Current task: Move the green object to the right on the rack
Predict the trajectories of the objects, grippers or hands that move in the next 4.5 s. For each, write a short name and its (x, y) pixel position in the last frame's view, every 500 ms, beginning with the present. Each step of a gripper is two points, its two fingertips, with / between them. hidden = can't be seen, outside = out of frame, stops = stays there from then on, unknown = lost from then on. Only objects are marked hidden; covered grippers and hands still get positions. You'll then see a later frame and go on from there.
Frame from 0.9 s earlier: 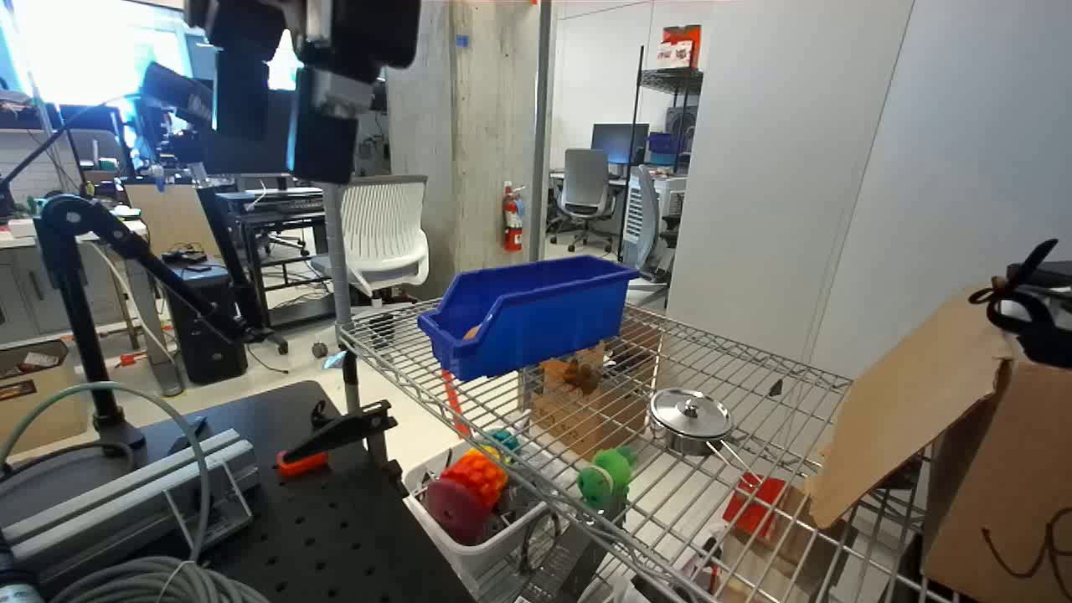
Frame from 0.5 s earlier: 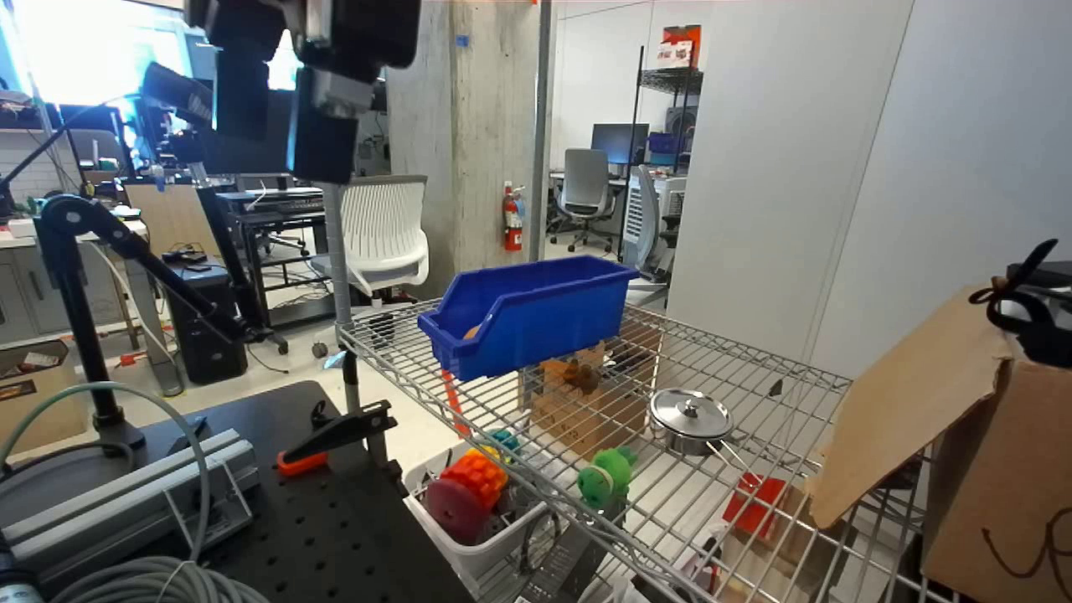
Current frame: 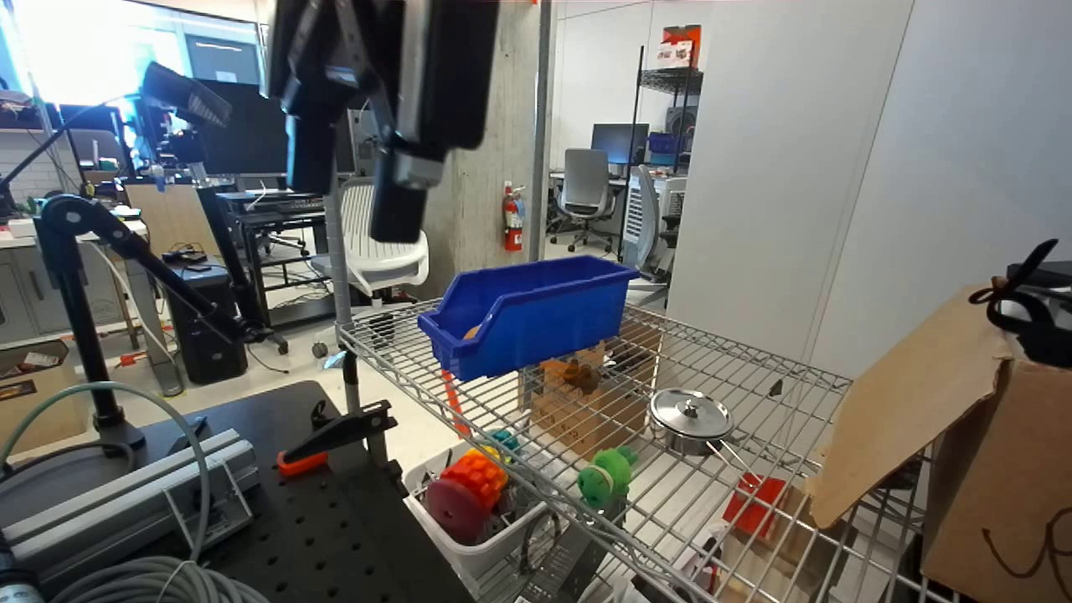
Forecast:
green plush toy: (605, 477) (605, 477) (605, 477) (606, 477) (613, 468) (634, 442) (693, 489) (714, 517) (734, 545) (745, 559)
gripper: (399, 243)/(317, 199) (541, 348)/(472, 299) (608, 426)/(550, 379) (629, 472)/(588, 435) (629, 474)/(618, 463) (641, 432)/(638, 429) (714, 503)/(709, 499) (738, 560)/(733, 555) (768, 568)/(758, 558) (767, 567)/(716, 526)

